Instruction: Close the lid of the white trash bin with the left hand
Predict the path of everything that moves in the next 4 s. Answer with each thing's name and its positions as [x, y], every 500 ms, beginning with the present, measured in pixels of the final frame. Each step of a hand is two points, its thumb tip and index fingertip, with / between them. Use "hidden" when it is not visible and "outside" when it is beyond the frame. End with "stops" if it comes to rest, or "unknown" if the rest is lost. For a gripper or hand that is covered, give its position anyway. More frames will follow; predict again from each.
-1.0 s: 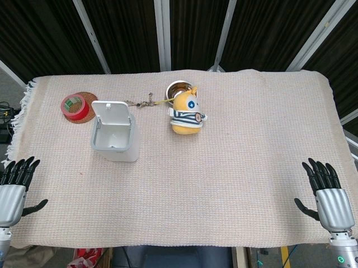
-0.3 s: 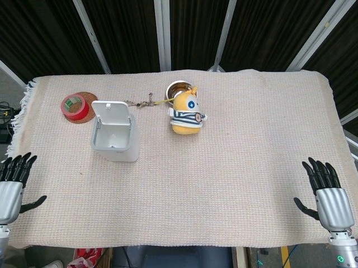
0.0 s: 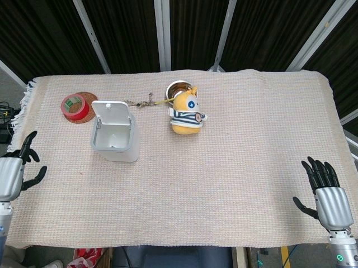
white trash bin lid: [111, 113] [111, 113] [111, 113] [112, 114] [114, 119] [113, 131] stops
left robot hand: [45, 166]/[36, 132] [61, 127]/[64, 97] [90, 112]/[97, 90] [103, 114]/[109, 102] [101, 128]/[110, 117] [100, 147]/[109, 137] [103, 147]/[111, 138] [102, 148]/[109, 131] [94, 167]/[98, 127]
right robot hand: [294, 197]/[302, 161] [294, 197]/[303, 161] [297, 198]/[308, 161] [299, 198]/[310, 161] [297, 199]/[308, 162] [296, 199]/[307, 163] [298, 199]/[309, 163] stops

